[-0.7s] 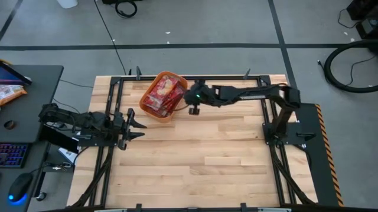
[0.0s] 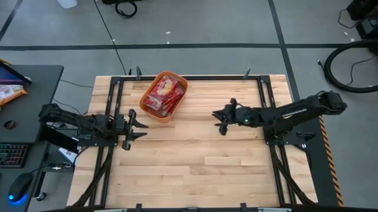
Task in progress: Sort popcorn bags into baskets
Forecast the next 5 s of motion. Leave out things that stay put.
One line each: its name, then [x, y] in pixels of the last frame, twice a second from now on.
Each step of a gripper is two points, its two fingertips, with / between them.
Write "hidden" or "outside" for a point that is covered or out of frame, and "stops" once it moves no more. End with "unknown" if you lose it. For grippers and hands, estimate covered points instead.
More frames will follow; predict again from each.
robot's right gripper: [210, 114]/[211, 112] [223, 111]/[224, 109] [228, 109]/[229, 107] [233, 107]/[233, 106] [238, 106]/[238, 105] stops

